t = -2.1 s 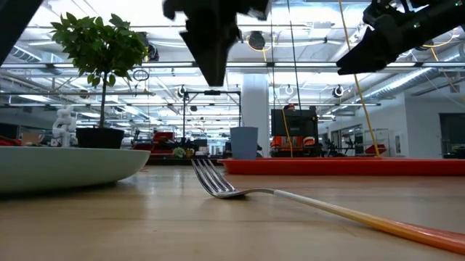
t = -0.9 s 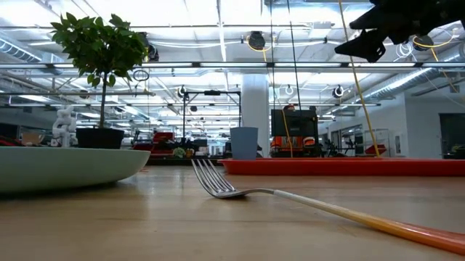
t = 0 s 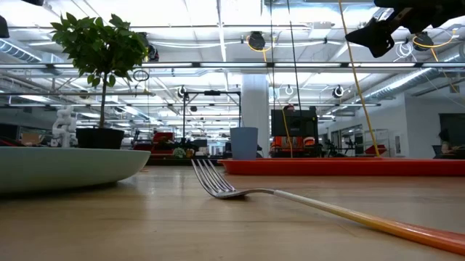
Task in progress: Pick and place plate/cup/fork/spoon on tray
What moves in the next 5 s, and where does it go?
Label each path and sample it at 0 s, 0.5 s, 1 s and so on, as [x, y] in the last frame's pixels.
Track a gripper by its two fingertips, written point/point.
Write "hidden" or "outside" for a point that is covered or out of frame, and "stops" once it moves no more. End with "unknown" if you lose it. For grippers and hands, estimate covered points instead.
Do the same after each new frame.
pale green plate: [29, 169] [32, 169] [57, 138] [99, 98] [140, 85] [174, 73] [193, 71] [195, 73] [204, 74] [216, 77] [229, 79]
robot's left gripper: outside outside outside [39, 62]/[37, 61] [93, 69]/[91, 68] [128, 42]/[127, 41] [141, 46]/[140, 46] [144, 48]/[142, 48] [148, 48]/[147, 48] [157, 49]/[155, 49] [173, 33]/[160, 32]
robot's right gripper: [374, 2]/[348, 35] outside/[344, 30] outside/[336, 23] outside [309, 2]/[278, 4] [265, 41]/[246, 37] [266, 67]/[251, 62] [261, 72]/[256, 70] [263, 73]/[257, 71] [262, 75]/[262, 75] [276, 66]/[276, 66]

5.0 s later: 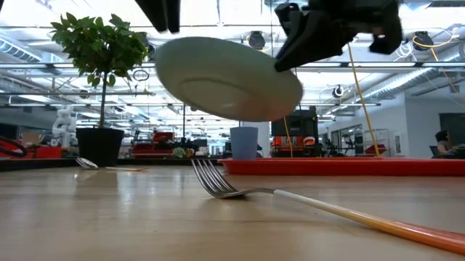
pale green plate: [229, 79] [272, 93] [295, 107] [310, 124] [316, 140] [313, 149] [306, 154] stops
robot's left gripper: [173, 33]/[160, 32] outside [172, 13]/[173, 19] [182, 41]/[183, 42] [185, 52]/[186, 54] [189, 56]/[190, 57] [193, 54]/[194, 55] [193, 54]/[194, 55] [193, 54]/[194, 55] [200, 49]/[201, 48] [208, 30]/[208, 27]
robot's right gripper: [276, 66]/[276, 66] [312, 74]/[312, 74] [322, 87]/[322, 87] [329, 107]/[329, 107] [328, 128]/[328, 128] [320, 138]/[320, 138] [316, 147]/[316, 147] [318, 149]/[318, 149] [316, 149]/[314, 146] [318, 133]/[315, 131] [330, 104]/[327, 107]

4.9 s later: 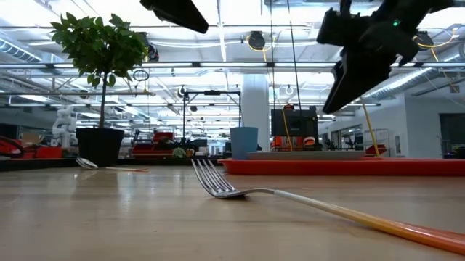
fork with orange handle: [327, 206] [327, 206] [327, 206] [327, 206] [328, 206] [328, 206] [329, 207] [311, 183] [289, 153] [300, 140] [318, 131]
robot's left gripper: [208, 32]/[209, 29] [203, 20]/[202, 16] [180, 7]/[175, 0] outside [139, 6]/outside [131, 0]/outside outside outside [150, 14]/[138, 8] [166, 26]/[156, 25] [181, 42]/[174, 43]
robot's right gripper: [329, 108]/[326, 109] [332, 97]/[329, 103] [264, 84]/[268, 94] [253, 120]/[267, 131] [241, 132]/[257, 141] [248, 149]/[259, 146] [262, 179]/[272, 174] [271, 193]/[273, 191] [260, 165]/[260, 164] [264, 104]/[264, 104] [294, 85]/[294, 85]

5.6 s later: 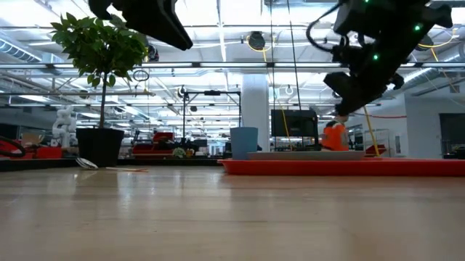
fork with orange handle: [340, 120] [363, 131] [373, 145] [376, 158] hidden hidden hidden hidden hidden hidden hidden
robot's left gripper: [192, 47]/[188, 49] [202, 38]/[198, 38] [209, 27]/[206, 28] [212, 26]/[210, 27] [212, 26]/[210, 27] [212, 26]/[210, 27] [212, 26]/[210, 27] [212, 27]/[209, 27] [208, 33]/[206, 34] [176, 80]/[174, 81] [139, 119]/[138, 122]
robot's right gripper: [342, 111]/[342, 111] [358, 124]/[358, 124] [364, 140]/[365, 140] [372, 155]/[372, 155] [365, 156]/[365, 156] [366, 160]/[366, 160] [362, 159]/[369, 159] [360, 157]/[370, 157] [354, 144]/[364, 145] [350, 124]/[358, 125] [336, 111]/[344, 113]

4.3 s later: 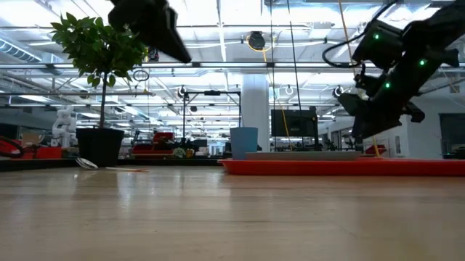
spoon with orange handle: [110, 167] [110, 167] [110, 167] [110, 167] [110, 167] [110, 167] [109, 167] [124, 147] [150, 122] [192, 106] [200, 123]
robot's left gripper: [193, 60]/[191, 61] [155, 99]/[155, 101] [118, 142]/[116, 146] [109, 151]/[103, 154] [111, 155]/[103, 160] [108, 169]/[102, 171] [104, 173]/[103, 173] [101, 156]/[101, 156] [142, 124]/[142, 124] [188, 106]/[188, 106] [192, 133]/[192, 133]
robot's right gripper: [354, 133]/[363, 134] [342, 116]/[350, 117] [328, 108]/[334, 110] [313, 90]/[317, 96] [320, 57]/[322, 66] [322, 51]/[324, 60] [322, 50]/[323, 59] [318, 47]/[319, 56] [297, 59]/[299, 68] [258, 57]/[261, 64] [218, 86]/[222, 85]

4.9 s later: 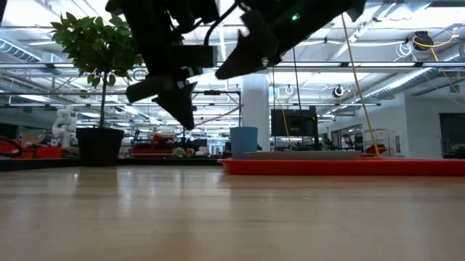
spoon with orange handle: [200, 123] [201, 123] [203, 122] [204, 122] [206, 121] [207, 120] [212, 119] [240, 81] [267, 42] [273, 45] [277, 66]
robot's left gripper: [194, 128]/[193, 128] [192, 129]/[192, 129] [196, 127]/[196, 127] [201, 125]/[200, 125] [202, 124]/[202, 124] [202, 124]/[202, 125] [202, 121]/[200, 125] [186, 82]/[185, 83] [221, 58]/[221, 53] [216, 71]/[216, 64] [217, 80]/[219, 65]
robot's right gripper: [221, 76]/[225, 77] [219, 106]/[222, 103] [222, 113]/[228, 107] [230, 119]/[233, 115] [231, 119]/[233, 117] [232, 118]/[232, 118] [234, 117]/[234, 117] [270, 91]/[270, 91] [294, 34]/[294, 34] [301, 42]/[301, 42] [300, 60]/[300, 60]

